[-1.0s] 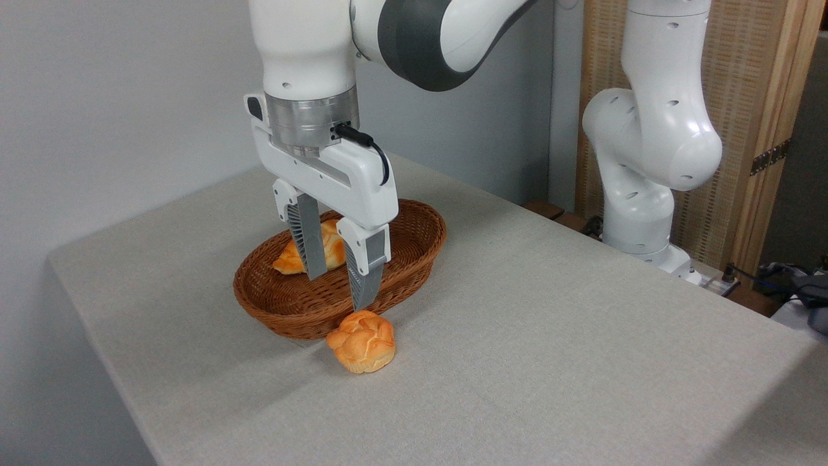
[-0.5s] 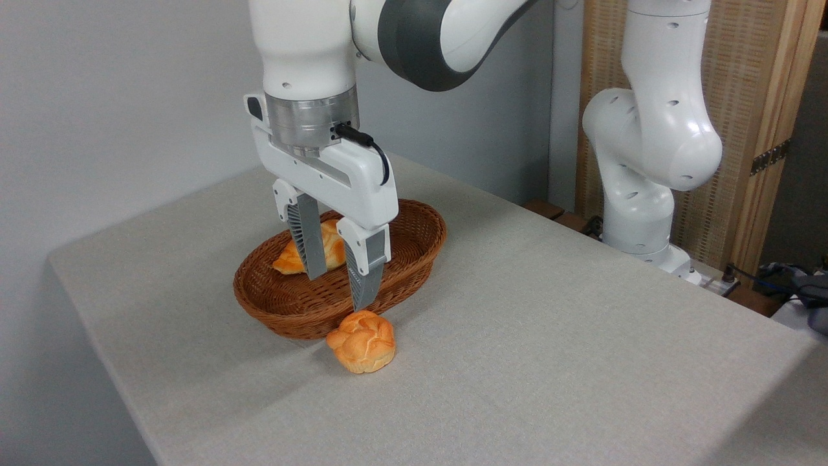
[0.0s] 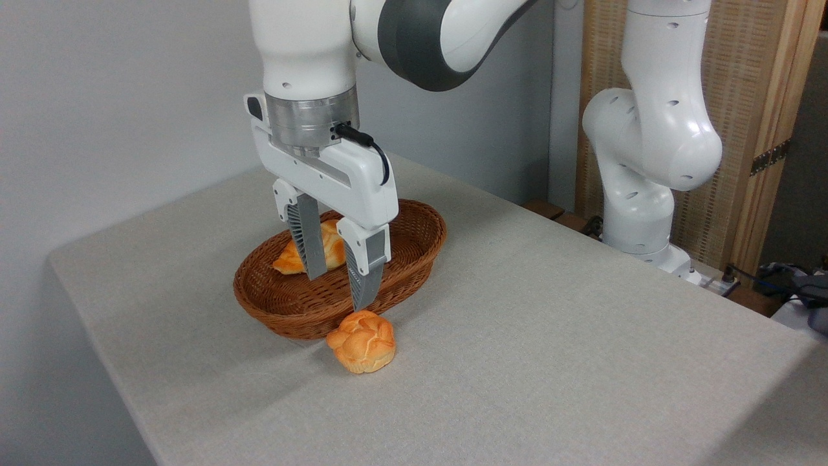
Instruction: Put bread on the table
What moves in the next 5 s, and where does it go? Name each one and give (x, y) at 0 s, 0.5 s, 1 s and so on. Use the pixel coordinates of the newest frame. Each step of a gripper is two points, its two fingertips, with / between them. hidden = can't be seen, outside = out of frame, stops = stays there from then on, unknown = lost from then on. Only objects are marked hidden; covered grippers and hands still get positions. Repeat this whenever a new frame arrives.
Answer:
robot gripper: (317, 277)/(361, 308) (313, 273)/(356, 304) (292, 238)/(320, 266) (300, 228)/(318, 254) (308, 232)/(324, 259) (312, 240)/(327, 266) (315, 246)/(329, 273) (316, 249)/(330, 274) (320, 256)/(326, 268) (317, 255)/(323, 267) (313, 254)/(320, 264)

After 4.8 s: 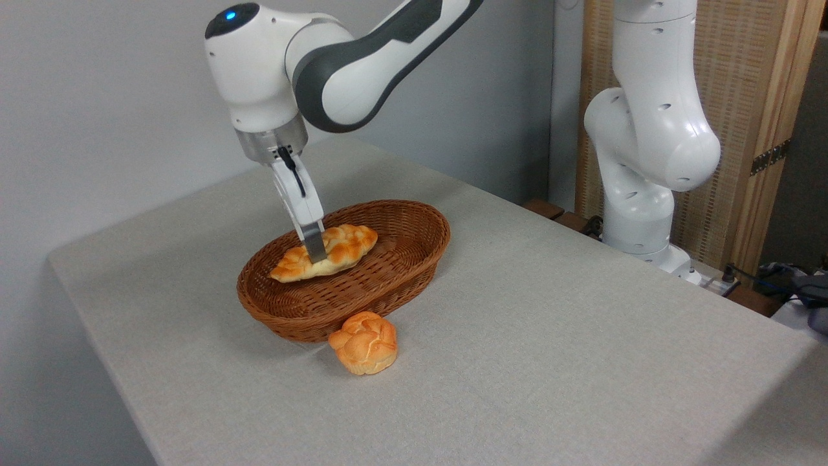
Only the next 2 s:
golden croissant: (325, 254) (323, 262) (341, 284) (380, 319) (397, 333)
robot gripper: (313, 251)/(320, 261) (313, 258)/(321, 268) (330, 279)/(341, 288) (368, 313)/(382, 324) (387, 328)/(401, 340)

